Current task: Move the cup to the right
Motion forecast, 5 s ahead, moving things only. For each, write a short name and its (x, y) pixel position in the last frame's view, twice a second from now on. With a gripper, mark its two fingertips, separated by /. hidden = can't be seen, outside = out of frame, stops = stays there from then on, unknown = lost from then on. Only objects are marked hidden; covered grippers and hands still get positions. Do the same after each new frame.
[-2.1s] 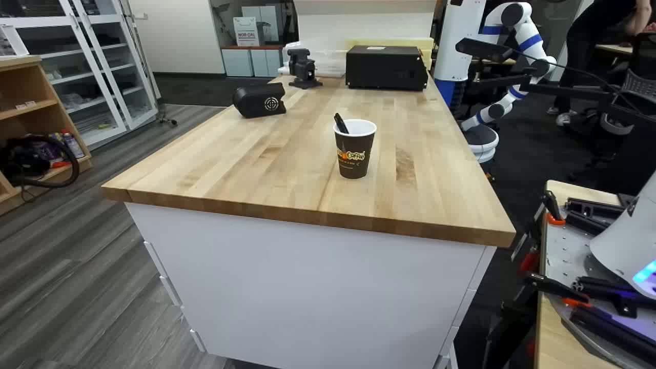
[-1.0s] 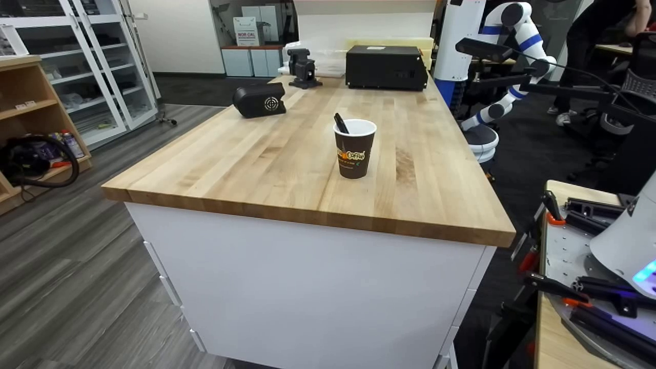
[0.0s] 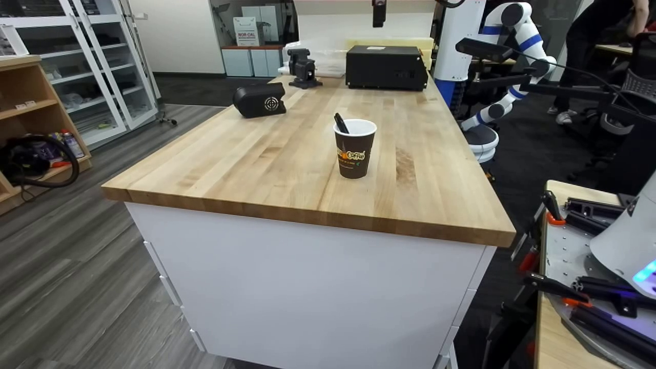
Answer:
dark brown paper coffee cup: (355, 149) (355, 149) (355, 149) (355, 148) (356, 148) (356, 147) (361, 145) (370, 145) (367, 148) (379, 137) (391, 126)
black marker pen: (350, 141) (350, 141) (350, 141) (350, 141) (351, 140) (353, 139) (359, 136) (379, 146) (377, 145) (387, 133) (397, 121)
gripper: (378, 27)/(380, 23) (355, 34)/(356, 31) (350, 46)/(352, 44) (341, 80)/(344, 84) (350, 117)/(356, 126) (368, 135)/(377, 144) (372, 143)/(380, 152) (375, 150)/(378, 153) (375, 144)/(376, 145) (381, 132)/(382, 133) (392, 120)/(392, 120)

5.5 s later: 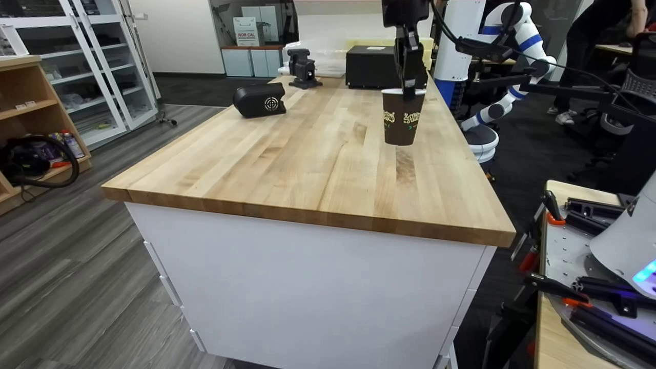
dark brown paper coffee cup: (403, 116) (404, 93) (405, 66) (400, 59) (396, 52) (391, 48) (385, 57) (384, 70) (380, 83) (378, 90) (377, 94)
black marker pen: (407, 111) (409, 87) (410, 62) (405, 55) (400, 48) (395, 44) (389, 53) (388, 66) (384, 80) (382, 87) (381, 91)
gripper: (407, 100)/(408, 100) (409, 74)/(409, 75) (410, 47)/(410, 47) (415, 30)/(415, 30) (405, 28)/(405, 28) (397, 31)/(397, 31) (392, 41)/(392, 41) (390, 56)/(390, 56) (385, 71)/(386, 71) (382, 79)/(382, 79) (376, 74)/(380, 76)

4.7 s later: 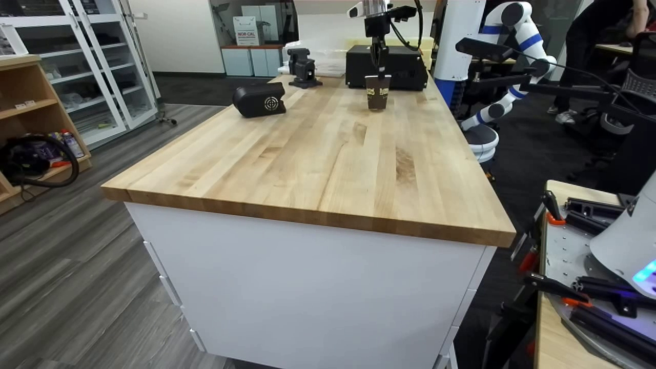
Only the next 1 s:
gripper: (381, 78)/(382, 79) (371, 71)/(376, 73) (353, 49)/(364, 47)

